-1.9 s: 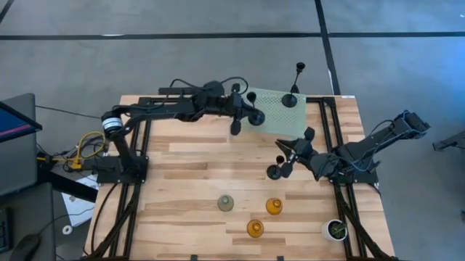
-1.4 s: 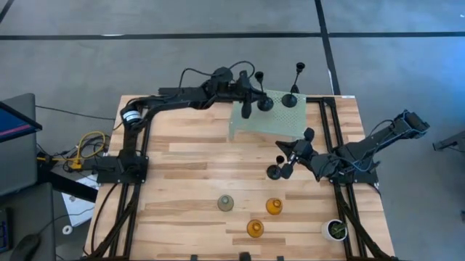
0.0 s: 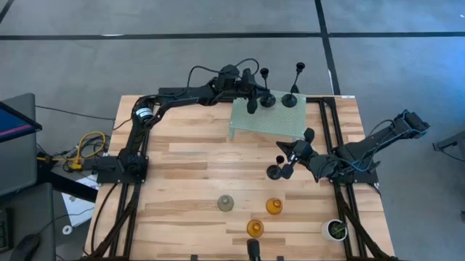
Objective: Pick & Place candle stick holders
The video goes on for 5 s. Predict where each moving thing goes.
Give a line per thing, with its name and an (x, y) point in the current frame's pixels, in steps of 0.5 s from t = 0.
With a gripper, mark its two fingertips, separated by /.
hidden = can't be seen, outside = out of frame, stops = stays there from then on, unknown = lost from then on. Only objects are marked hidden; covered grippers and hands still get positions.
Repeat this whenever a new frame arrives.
robot's left gripper: (268, 92)/(269, 92) (268, 92)/(268, 92) (267, 89)/(268, 92) (261, 85)/(262, 90) (229, 106)/(229, 106) (220, 141)/(220, 141) (222, 154)/(222, 155) stops
robot's right gripper: (277, 143)/(277, 143) (277, 143)/(277, 143) (277, 143)/(277, 143) (278, 146)/(278, 146) (289, 161)/(289, 161) (290, 170)/(290, 170) (290, 178)/(290, 178) (290, 179)/(290, 179) (287, 179)/(287, 179) (285, 170)/(285, 170) (277, 172)/(278, 171)

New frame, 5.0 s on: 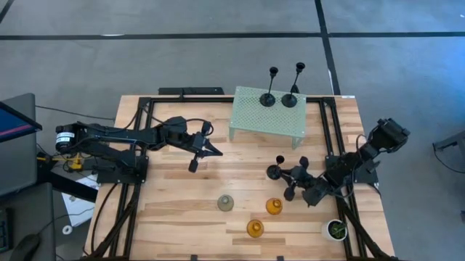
short black candlestick holder: (276, 168) (276, 168) (275, 168) (272, 169) (262, 163) (253, 157) (247, 157) stops
robot's left gripper: (222, 154)/(222, 155) (222, 155)/(222, 155) (222, 155)/(222, 155) (222, 155)/(222, 155) (224, 155)/(223, 155) (236, 146)/(235, 152) (247, 146)/(246, 151) (247, 151)/(246, 156) (249, 149)/(248, 155) (254, 151)/(253, 155) (254, 152)/(253, 154)
robot's right gripper: (277, 172)/(278, 171) (273, 172)/(277, 165) (274, 168)/(275, 168) (270, 170)/(270, 170) (260, 163)/(260, 163) (252, 158)/(252, 158) (246, 157)/(246, 157) stops

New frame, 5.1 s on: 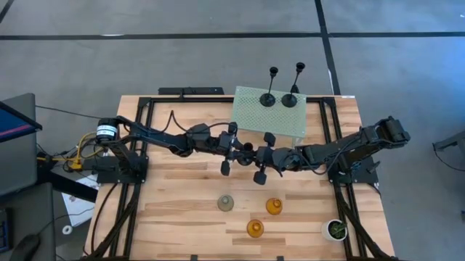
short black candlestick holder: (246, 154) (246, 154) (246, 155) (245, 138) (243, 112) (243, 96) (247, 90) stops
robot's left gripper: (254, 152)/(253, 154) (254, 152)/(254, 153) (253, 152)/(253, 152) (253, 135)/(253, 135) (250, 106)/(250, 106) (250, 89)/(250, 90) (253, 83)/(254, 84) (251, 79)/(251, 79) (251, 79)/(251, 80) stops
robot's right gripper: (244, 155)/(244, 155) (244, 155)/(244, 155) (245, 159)/(246, 155) (268, 164)/(269, 162) (282, 167)/(282, 167) stops

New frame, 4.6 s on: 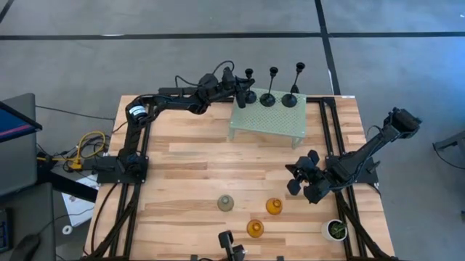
amber glass candle holder: (274, 206) (274, 206) (274, 206) (274, 206) (274, 206) (274, 206) (274, 206) (274, 206) (274, 206) (272, 200) (269, 192)
robot's left gripper: (254, 81)/(254, 81) (254, 81)/(254, 82) (253, 80)/(255, 83) (251, 78)/(254, 84) (240, 87)/(243, 94) (221, 119)/(221, 120) (202, 165)/(201, 165) (197, 177)/(197, 178) (199, 185)/(199, 186) stops
robot's right gripper: (285, 166)/(285, 166) (285, 166)/(285, 166) (285, 166)/(285, 166) (285, 166)/(285, 166) (285, 166)/(285, 166) (285, 167)/(285, 167) (285, 167)/(285, 167) (284, 187)/(284, 187) (286, 192)/(286, 192) (283, 210)/(283, 210) (268, 205)/(268, 205)

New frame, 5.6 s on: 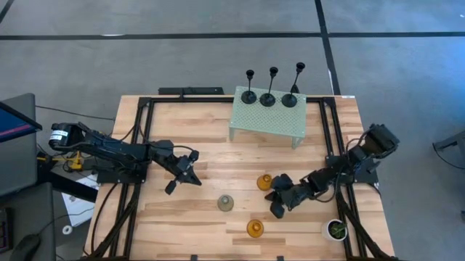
amber glass candle holder: (265, 182) (264, 181) (254, 171) (250, 167) (247, 164) stops
robot's left gripper: (201, 185)/(201, 185) (201, 185)/(201, 185) (201, 185)/(201, 185) (203, 183)/(203, 183) (208, 171)/(208, 171) (218, 169)/(218, 169) (231, 165)/(231, 165) (234, 159)/(234, 161) (237, 157)/(237, 165) (247, 155)/(247, 167) (252, 155)/(252, 167)
robot's right gripper: (265, 198)/(265, 198) (270, 187)/(270, 187) (259, 174)/(259, 174) (252, 164)/(252, 164) (251, 174)/(251, 174) (259, 178)/(259, 178) (267, 184)/(267, 184) stops

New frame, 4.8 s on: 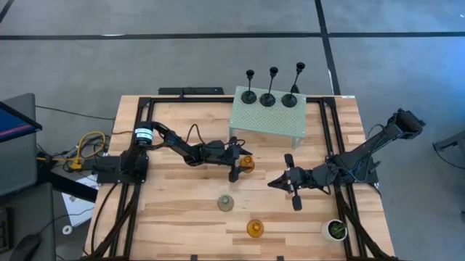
amber glass candle holder: (247, 164) (247, 164) (247, 164) (243, 159) (236, 133) (243, 119) (244, 113) stops
robot's left gripper: (252, 155)/(252, 168) (252, 157)/(252, 166) (252, 159)/(252, 164) (249, 157)/(250, 163) (239, 126)/(241, 133) (247, 112)/(250, 118) (247, 105)/(249, 110) (247, 106)/(250, 111) stops

